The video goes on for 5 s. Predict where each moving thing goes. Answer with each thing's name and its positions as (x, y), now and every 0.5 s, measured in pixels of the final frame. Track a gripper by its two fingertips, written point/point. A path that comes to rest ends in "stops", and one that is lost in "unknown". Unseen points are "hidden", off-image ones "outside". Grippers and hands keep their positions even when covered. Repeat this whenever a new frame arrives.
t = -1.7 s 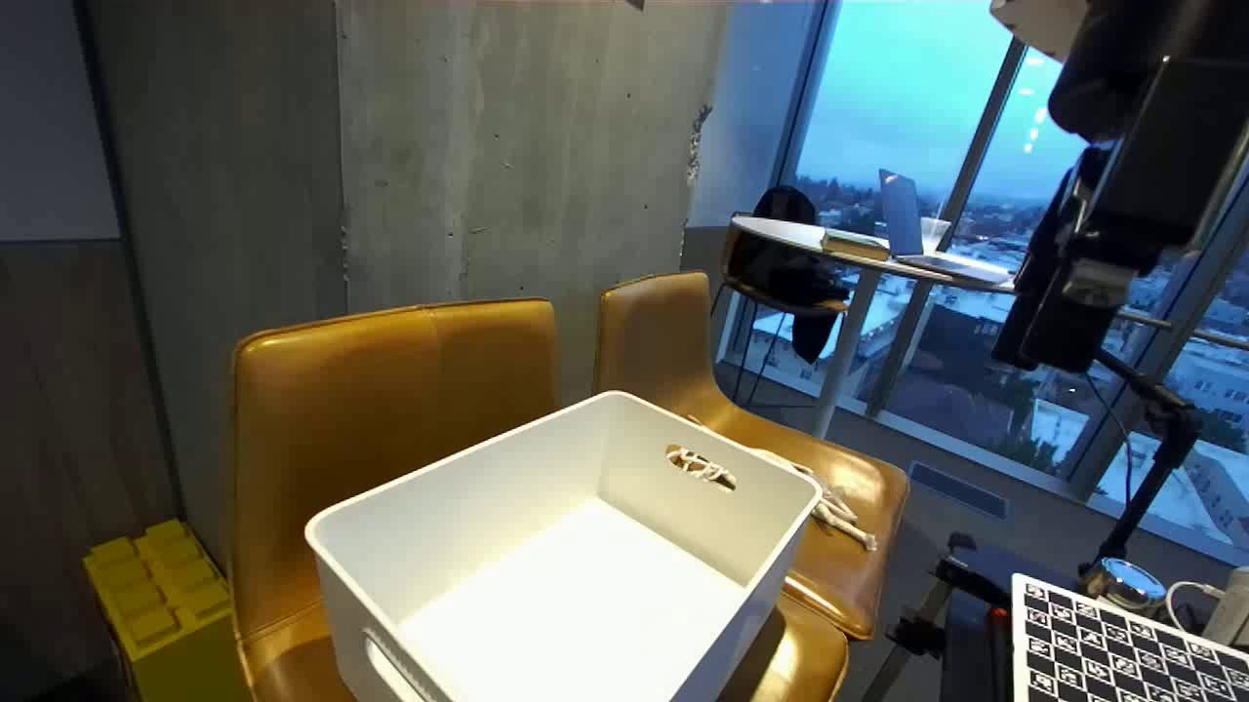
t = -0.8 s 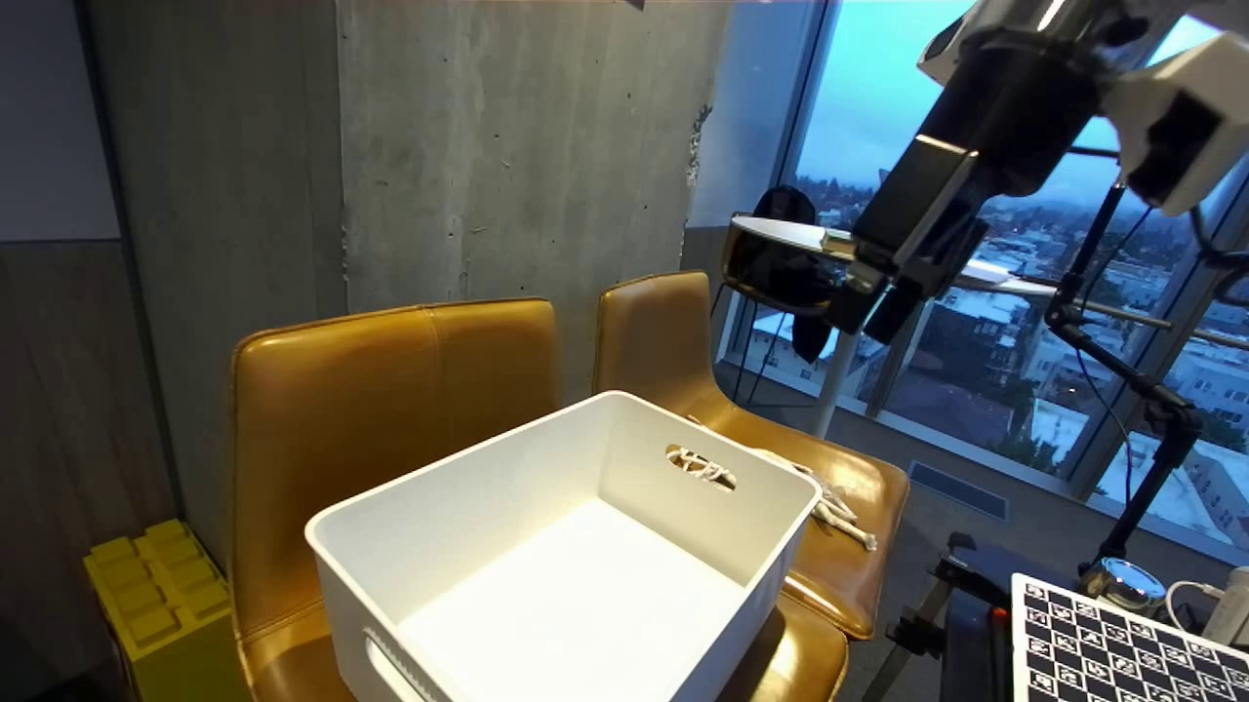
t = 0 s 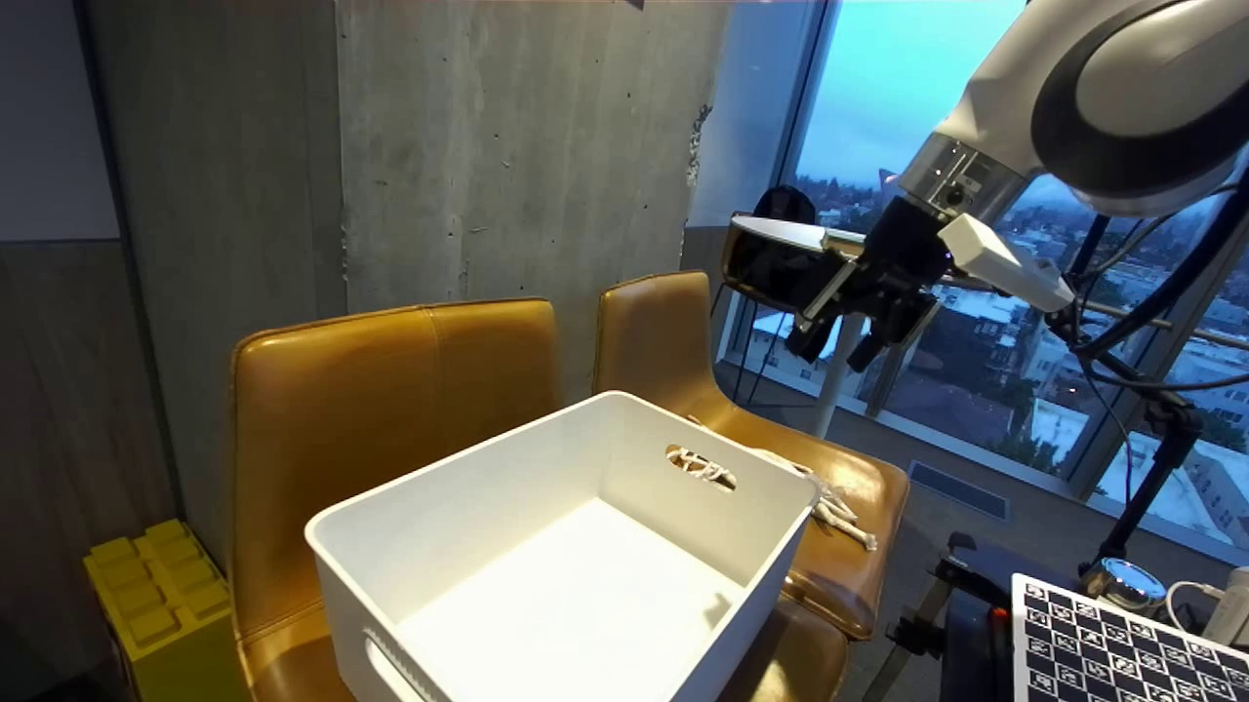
thick braided rope: (775, 491) (775, 491) (775, 491) (775, 491) (775, 491) (776, 487) (756, 439) (700, 318) (630, 229) (588, 239) (590, 312)
gripper: (849, 365)/(792, 351) (859, 420)/(801, 408) (836, 481)/(778, 474) (822, 498)/(766, 492) (788, 506)/(752, 503) (755, 495)/(748, 494) (740, 405)/(733, 403) (714, 230)/(707, 227) (692, 1)/outside outside (607, 101)/(596, 94)

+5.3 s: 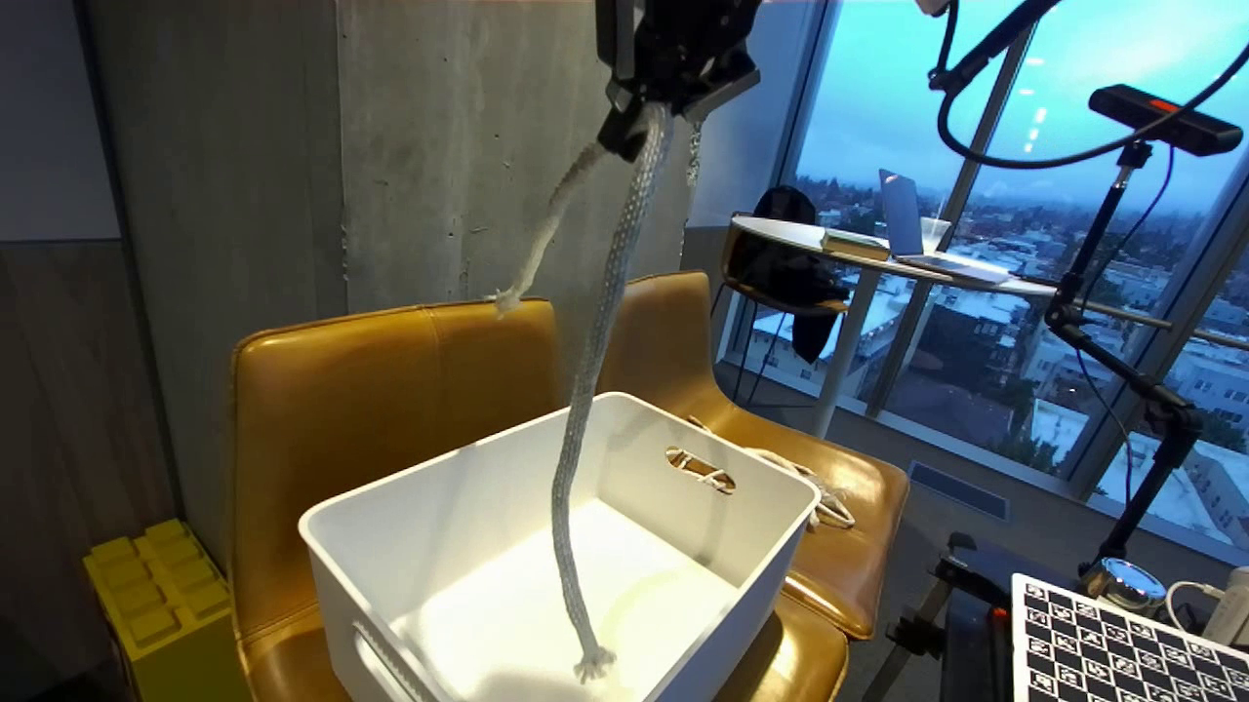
thick braided rope: (591, 351) (583, 451) (575, 552) (568, 645) stops
gripper: (621, 156)/(610, 151) (653, 238)/(632, 232) (698, 271)/(631, 255) (772, 311)/(715, 308) (807, 382)/(753, 378) (806, 471)/(749, 463) (800, 490)/(743, 477) (802, 512)/(746, 502) (794, 525)/(745, 516) (781, 523)/(763, 520) (760, 466)/(755, 465)

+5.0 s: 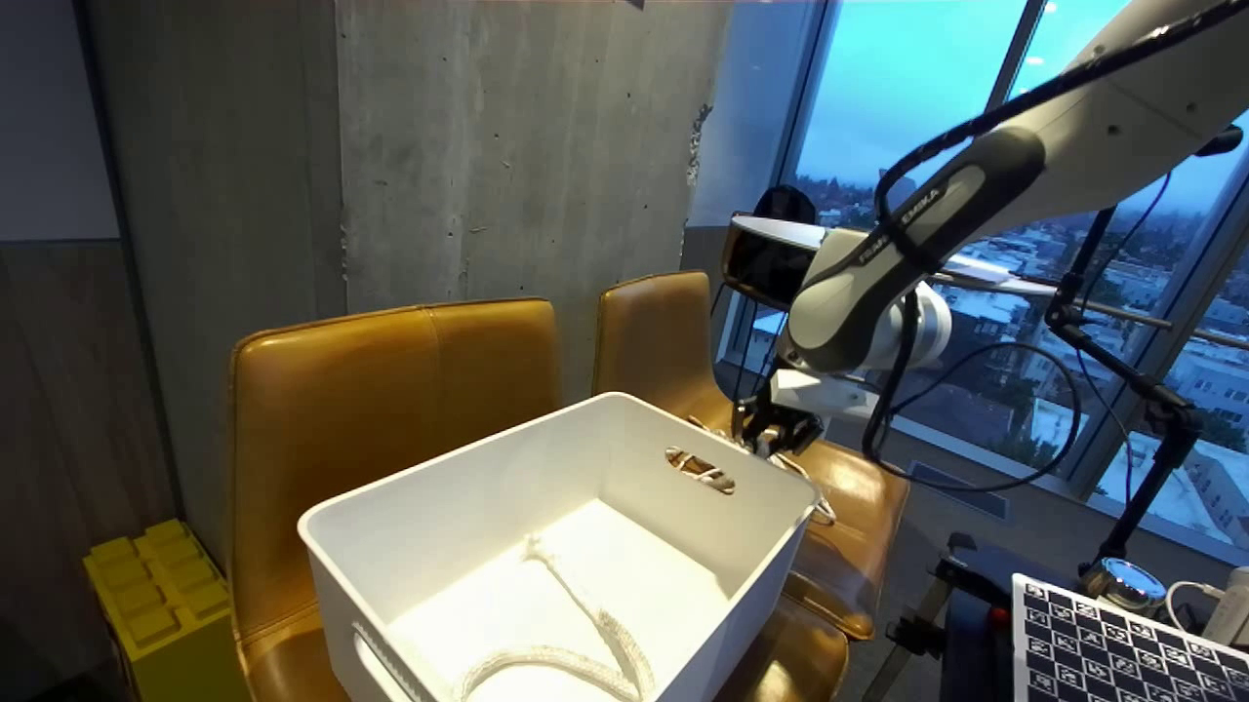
thick cream rope: (759, 476) (715, 382) (689, 254) (673, 181) (641, 215) (636, 306) (628, 427) (603, 539) (587, 606) stops
gripper: (760, 466)/(755, 465) (725, 336)/(720, 334) (706, 174)/(700, 169) (683, 51)/(676, 44) (643, 103)/(634, 96) (646, 223)/(638, 219) (681, 310)/(645, 301) (726, 314)/(658, 299) (777, 356)/(725, 352) (814, 409)/(768, 411) (842, 447)/(797, 451)

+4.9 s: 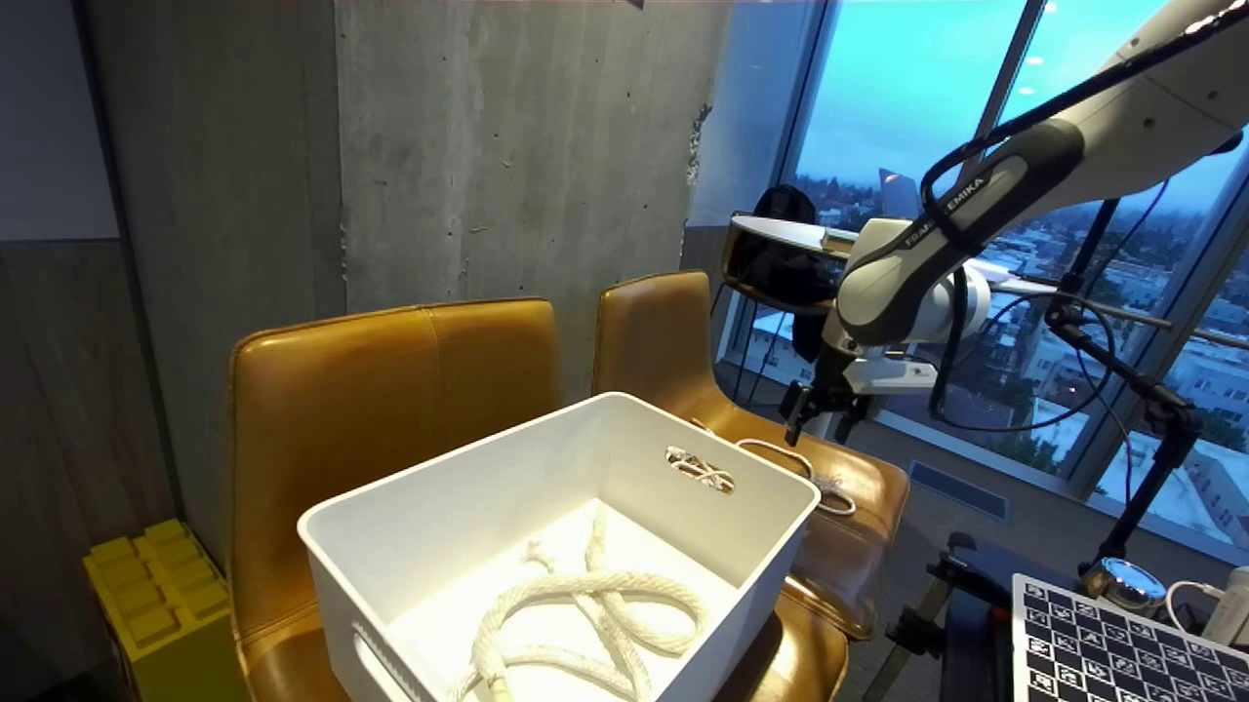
bundled white cord: (808, 482) (807, 481) (807, 480) (806, 479) (797, 464) (766, 413) (710, 343) (657, 352) (654, 443) (614, 638) (606, 654)
gripper: (837, 440)/(792, 443) (842, 468)/(798, 474) (825, 483)/(783, 492) (809, 484)/(786, 489) (800, 481)/(795, 482) (758, 419)/(753, 420) (707, 341)/(702, 342) (644, 351)/(637, 352) (657, 422)/(646, 426) (710, 432)/(668, 451) (750, 372)/(704, 381)

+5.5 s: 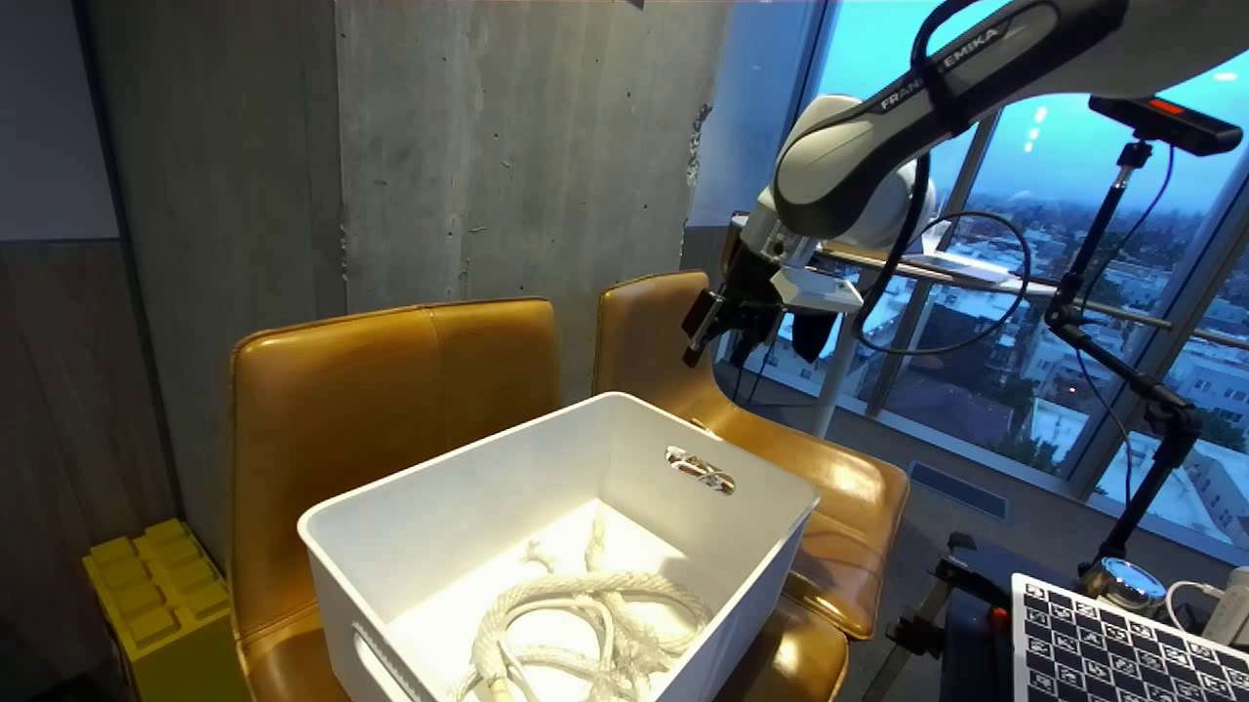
long knotted white cord: (693, 462) (693, 462) (693, 462) (693, 462) (693, 462) (693, 462) (692, 462) (691, 462) (678, 425) (649, 354) (640, 269)
gripper: (734, 364)/(691, 365) (706, 402)/(663, 404) (682, 439)/(637, 443) (663, 447)/(617, 450) (657, 454)/(610, 457) (653, 472)/(607, 476) (638, 478)/(615, 480) (622, 459)/(620, 459) (636, 371)/(634, 372) (647, 235)/(646, 235) outside

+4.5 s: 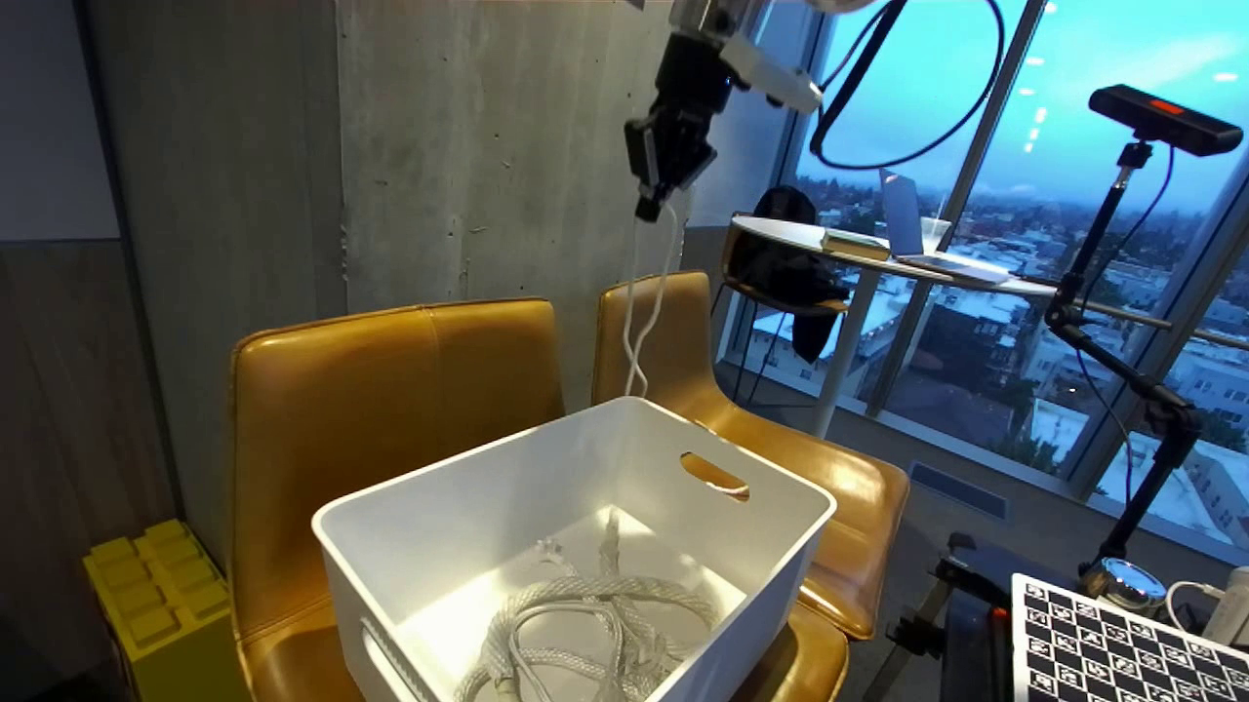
long knotted white cord: (646, 347) (639, 263) (576, 196) (502, 161) (508, 145) (551, 183) (617, 273) (646, 383) (621, 458) (597, 558) (599, 560)
gripper: (647, 223)/(646, 223) outside outside outside outside outside outside (693, 153)/(690, 153) (702, 261)/(692, 261) (719, 356)/(681, 372) (646, 339)/(607, 363)

